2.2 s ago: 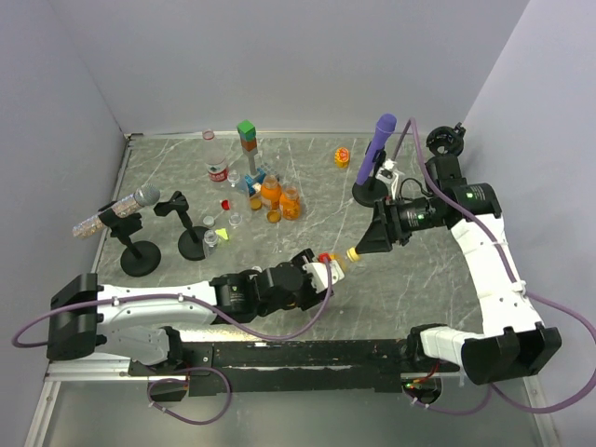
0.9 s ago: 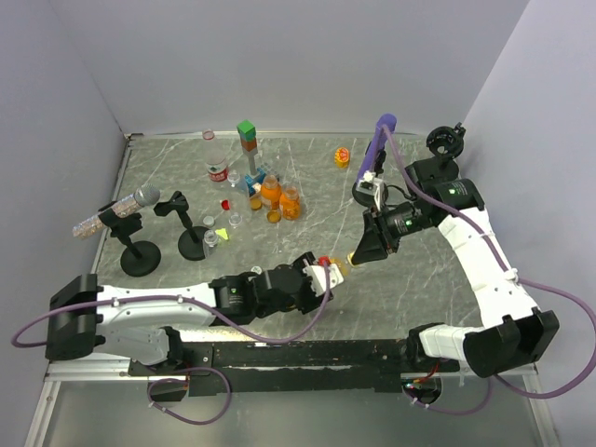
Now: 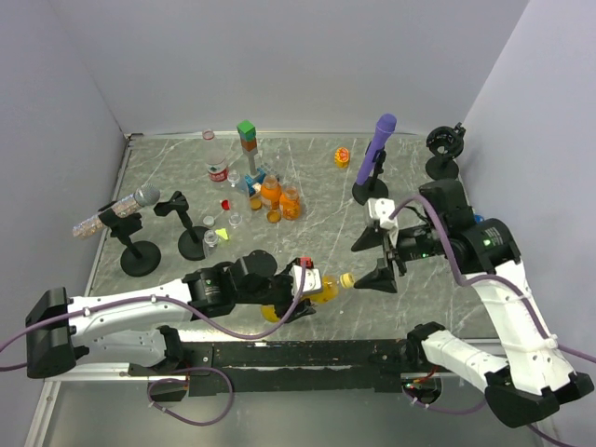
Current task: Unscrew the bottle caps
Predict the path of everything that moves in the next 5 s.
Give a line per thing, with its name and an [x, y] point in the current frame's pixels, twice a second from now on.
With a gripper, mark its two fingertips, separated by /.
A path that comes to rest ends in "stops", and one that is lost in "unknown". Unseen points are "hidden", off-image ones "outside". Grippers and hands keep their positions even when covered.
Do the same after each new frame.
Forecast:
yellow juice bottle: [303, 297] [311, 288] [316, 277] [315, 279] [310, 290] [311, 288] [314, 281] [316, 272] [316, 271] [316, 272] [313, 288]
yellow bottle cap: [346, 280] [349, 265] [355, 255] [354, 257] [352, 273] [351, 269] [349, 259] [350, 252] [351, 251] [351, 252] [354, 268]
robot's left gripper: [311, 286]/[315, 310] [311, 273]/[320, 296] [315, 262]/[327, 284] [316, 264]/[327, 286] [318, 280]/[322, 304] [313, 274]/[319, 297] [315, 265]/[327, 288] [313, 261]/[326, 282] [314, 261]/[327, 282] [314, 261]/[327, 282] [322, 277]/[325, 300]
robot's right gripper: [354, 285]/[352, 250] [356, 255]/[369, 239] [353, 252]/[361, 249] [353, 257]/[356, 255] [353, 281]/[351, 268] [350, 281]/[349, 245] [352, 269]/[363, 246] [350, 266]/[359, 255] [348, 263]/[356, 254] [350, 256]/[354, 252] [355, 273]/[353, 260]

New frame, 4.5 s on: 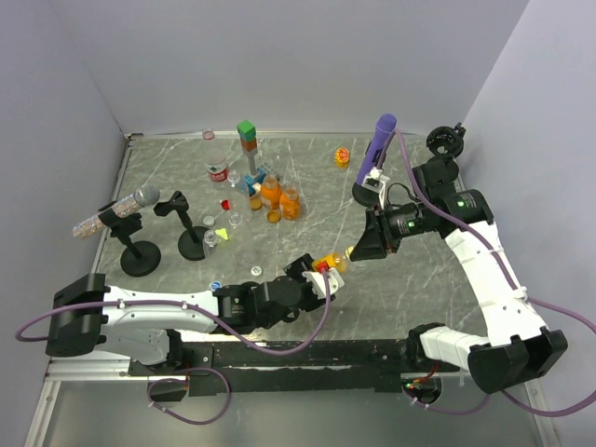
yellow juice bottle: [316, 272] [313, 289] [308, 288] [306, 286] [306, 284] [304, 282] [306, 287] [310, 292] [314, 289] [315, 290] [313, 296]
yellow bottle cap: [351, 252] [354, 270] [352, 269] [350, 266] [348, 262] [344, 259] [345, 264] [349, 270] [353, 267] [355, 268] [357, 279]
robot's left gripper: [315, 262]/[328, 283] [323, 281]/[324, 304] [319, 281]/[319, 303] [319, 277]/[319, 300] [318, 276]/[319, 299] [315, 272]/[317, 295] [312, 277]/[317, 301] [314, 280]/[322, 302] [318, 275]/[327, 297] [320, 275]/[329, 298] [325, 289]/[326, 314]
robot's right gripper: [350, 257]/[354, 253] [356, 276]/[354, 263] [354, 276]/[351, 262] [354, 272]/[351, 258] [353, 272]/[351, 258] [357, 287]/[354, 256] [365, 287]/[369, 250] [357, 273]/[365, 251] [352, 272]/[359, 259] [354, 272]/[356, 265] [360, 288]/[357, 274]

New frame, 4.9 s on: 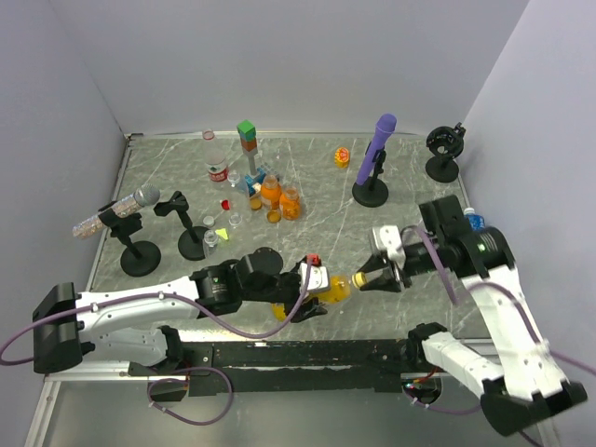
yellow juice bottle: [314, 296] [308, 295] [303, 293] [305, 289] [310, 284] [312, 283] [313, 282] [312, 282] [309, 293] [304, 296] [297, 297]
yellow bottle cap: [359, 279] [352, 277] [345, 275] [345, 267] [348, 261] [350, 259] [351, 257] [350, 258] [348, 269] [344, 275] [349, 267]
robot's left gripper: [323, 286]/[326, 311] [321, 286]/[323, 310] [313, 286]/[316, 310] [309, 274]/[316, 298] [312, 267]/[323, 289] [314, 269]/[325, 291] [315, 268]/[326, 289] [313, 267]/[325, 289] [313, 279]/[322, 302] [314, 290]/[317, 313] [308, 290]/[310, 313]
robot's right gripper: [360, 286]/[357, 272] [358, 286]/[355, 270] [359, 289]/[359, 251] [362, 279]/[369, 247] [353, 261]/[361, 248] [351, 259]/[358, 250] [349, 259]/[355, 253] [349, 260]/[352, 255] [349, 274]/[349, 265] [349, 284]/[346, 271] [352, 274]/[350, 261]

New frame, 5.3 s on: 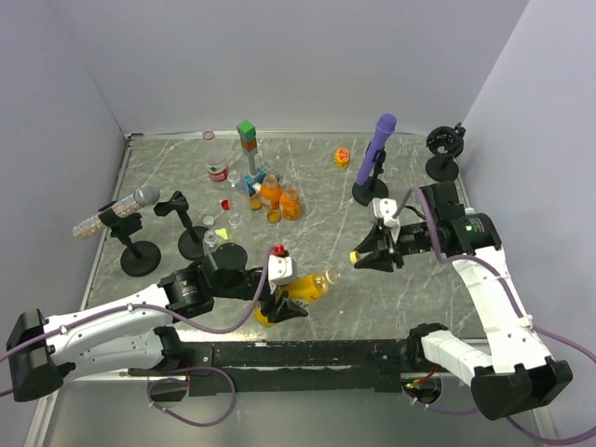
yellow juice bottle: [292, 296] [281, 290] [277, 286] [273, 283] [271, 284] [273, 286] [285, 288] [297, 286] [303, 281] stops
robot's left gripper: [306, 289]/[308, 312] [293, 278]/[298, 302] [288, 273]/[295, 297] [282, 269]/[290, 293] [279, 271]/[287, 294] [281, 274]/[289, 297] [295, 276]/[302, 299] [307, 277]/[313, 299] [313, 273]/[319, 295] stops
robot's right gripper: [355, 265]/[354, 252] [353, 252]/[356, 244] [356, 245]/[362, 239] [378, 233]/[386, 229] [386, 228]/[396, 224] [384, 234]/[402, 226] [370, 265]/[379, 233] [337, 277]/[331, 243] [332, 271]/[327, 250] [329, 262]/[327, 253] [330, 263]/[329, 252]

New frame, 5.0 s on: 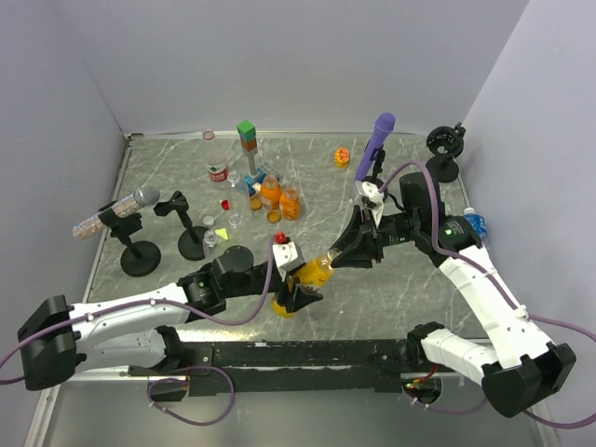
yellow juice bottle: [304, 283] [330, 282] [351, 268] [390, 242] [406, 212] [405, 197] stops
robot's left gripper: [315, 271]/[323, 295] [326, 265]/[335, 290] [318, 251]/[333, 278] [284, 230]/[307, 258] [272, 240]/[295, 266] [270, 243]/[292, 269] [270, 243]/[292, 269] [271, 246]/[292, 272] [278, 230]/[302, 252] [281, 236]/[304, 256] [270, 243]/[292, 263]
robot's right gripper: [330, 263]/[328, 252] [337, 264]/[338, 253] [352, 255]/[356, 245] [388, 229]/[395, 221] [407, 194]/[415, 187] [406, 177]/[415, 172] [406, 178]/[415, 174] [411, 175]/[439, 163] [428, 198]/[462, 189] [453, 238]/[487, 237] [459, 253]/[490, 252]

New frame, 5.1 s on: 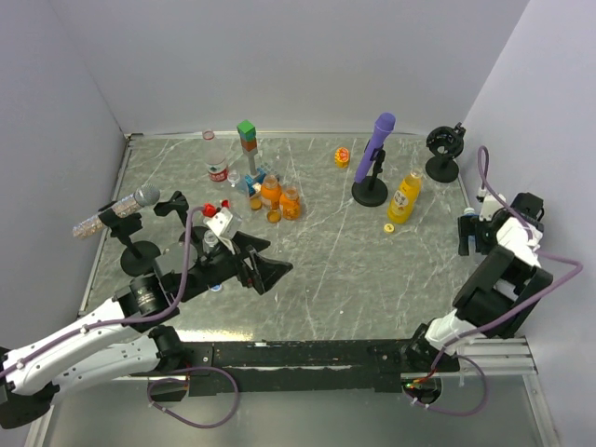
blue-labelled water bottle: [471, 229] [469, 231] [459, 235] [408, 255] [372, 269] [359, 271] [359, 273] [355, 271] [347, 266] [339, 276] [339, 288]
robot's left gripper: [270, 243]/[291, 264] [267, 249]/[288, 269] [276, 256]/[295, 276] [284, 258]/[301, 279] [279, 261]/[296, 280] [264, 265]/[282, 284] [263, 268]/[281, 285] [264, 269]/[282, 285] [271, 273]/[287, 292] [294, 280]/[299, 316] [309, 271]/[312, 299]
robot's right gripper: [460, 253]/[492, 252] [455, 252]/[483, 250] [453, 264]/[471, 260] [421, 289]/[433, 276] [383, 293]/[385, 274] [380, 288]/[385, 259] [376, 294]/[378, 262] [373, 297]/[375, 268] [367, 285]/[369, 271] [349, 297]/[346, 281] [347, 306]/[343, 289]

